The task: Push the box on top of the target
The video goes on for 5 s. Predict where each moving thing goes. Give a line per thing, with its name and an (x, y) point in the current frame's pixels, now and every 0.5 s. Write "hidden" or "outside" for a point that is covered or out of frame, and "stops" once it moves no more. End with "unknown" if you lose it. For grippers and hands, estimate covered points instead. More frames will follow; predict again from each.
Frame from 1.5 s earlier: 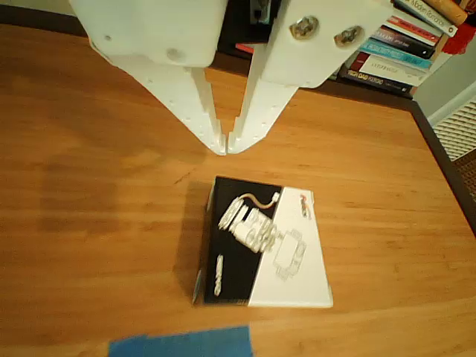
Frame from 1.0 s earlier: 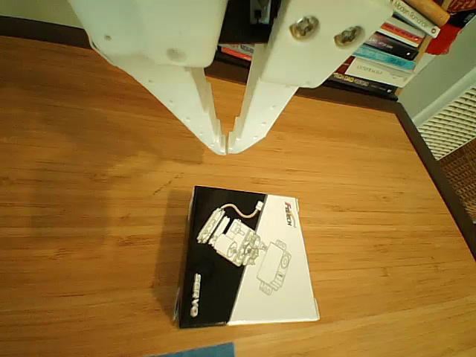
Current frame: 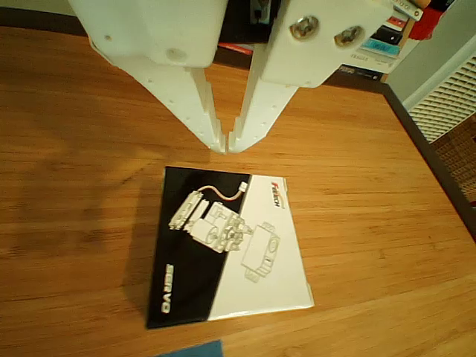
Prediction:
black and white servo box: (228, 246) (223, 232) (218, 218) (225, 209) (251, 208) (255, 209) (260, 210) (264, 211) (269, 212) (273, 212) (274, 219)

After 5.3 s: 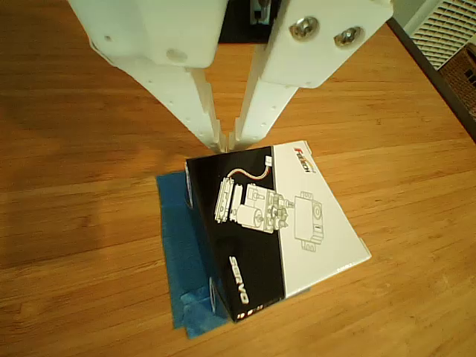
black and white servo box: (268, 228) (247, 233) (227, 237) (211, 243) (184, 267) (156, 290) (163, 282) (170, 274) (190, 268) (211, 263) (245, 262)

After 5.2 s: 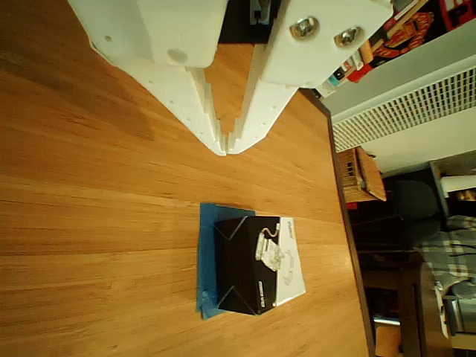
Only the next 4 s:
black and white servo box: (258, 263) (266, 264) (274, 264) (322, 268) (332, 272) (335, 282) stops

